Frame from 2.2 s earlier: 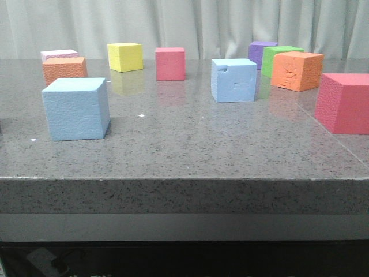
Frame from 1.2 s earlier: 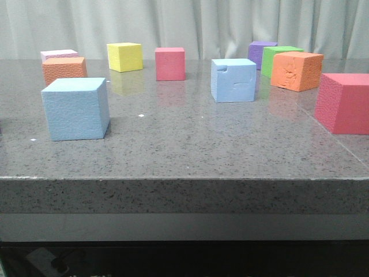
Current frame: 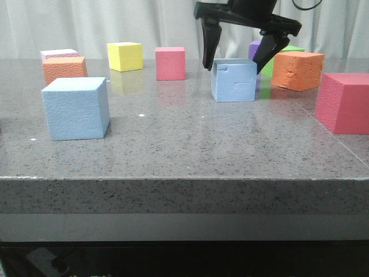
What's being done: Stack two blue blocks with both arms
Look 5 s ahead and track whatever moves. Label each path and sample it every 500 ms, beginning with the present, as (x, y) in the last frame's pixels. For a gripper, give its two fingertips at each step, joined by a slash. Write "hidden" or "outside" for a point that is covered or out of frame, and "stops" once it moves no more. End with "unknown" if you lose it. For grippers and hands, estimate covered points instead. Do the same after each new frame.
dented light blue block: (233, 80) (237, 59) (233, 54) (217, 73) (200, 91) (188, 97) (186, 98) stops
right gripper: (208, 69)/(255, 73) (214, 48)/(257, 47) (211, 42)/(252, 38) (194, 60)/(236, 55) (176, 79)/(220, 72) (162, 83)/(208, 78) (159, 70)/(208, 70) (154, 37)/(206, 49) (144, 0)/(191, 27) outside outside

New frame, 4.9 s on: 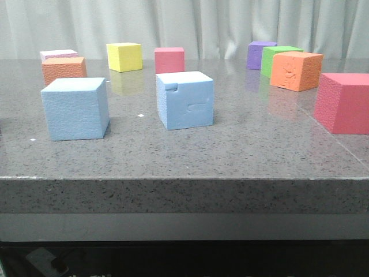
light blue block: (76, 109) (76, 109) (76, 109) (76, 109) (76, 109) (76, 109) (77, 106) (78, 101) (107, 81) (146, 60) (185, 38)
left gripper: outside outside outside (0, 7)/(62, 5) (22, 47)/(93, 43) (39, 83)/(111, 77) (46, 93)/(112, 90) (49, 86)/(108, 90) (79, 67)/(136, 71) (120, 46)/(174, 49) (161, 24)/(212, 27)

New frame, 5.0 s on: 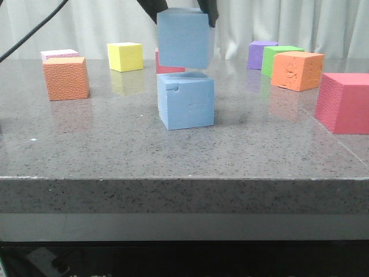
light blue block: (185, 38) (185, 49) (181, 54) stops
left gripper: (161, 24)/(213, 27) (161, 35)/(212, 38) (156, 43)/(210, 43) (154, 44)/(210, 43) (157, 31)/(213, 29) outside outside outside outside outside outside

